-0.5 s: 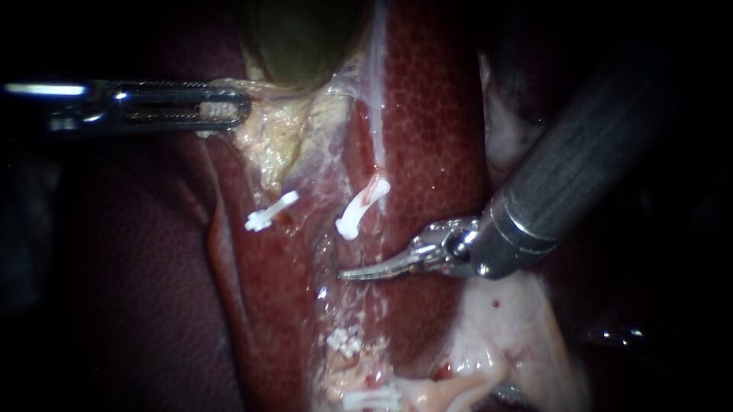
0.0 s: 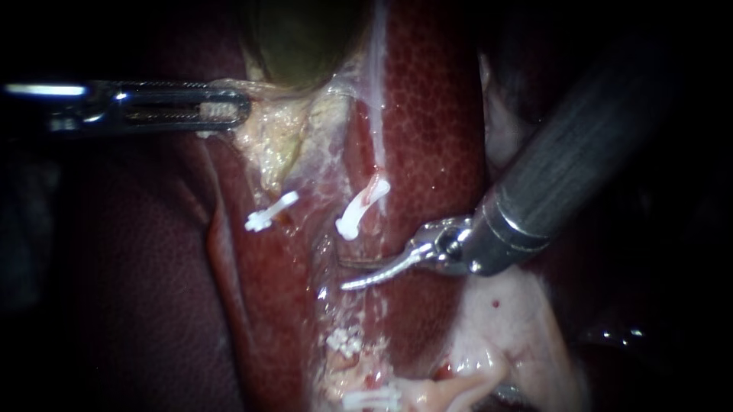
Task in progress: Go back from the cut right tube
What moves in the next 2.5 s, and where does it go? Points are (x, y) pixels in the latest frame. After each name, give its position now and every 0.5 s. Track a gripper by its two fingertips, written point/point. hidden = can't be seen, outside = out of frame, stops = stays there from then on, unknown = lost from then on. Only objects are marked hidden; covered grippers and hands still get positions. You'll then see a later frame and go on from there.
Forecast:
gallbladder with clipped duct: (297, 82) (297, 82) (297, 82) (298, 84) (304, 93) (309, 97)
left gripper: (251, 109)/(246, 116) (250, 109)/(245, 116) (250, 110)/(245, 117) (253, 113)/(248, 120) (282, 137)/(278, 144) (304, 156)/(299, 162)
right gripper: (338, 264)/(341, 287) (346, 264)/(353, 292) (403, 238)/(415, 285) (441, 201)/(458, 254) (449, 193)/(466, 248) (449, 193)/(466, 248)

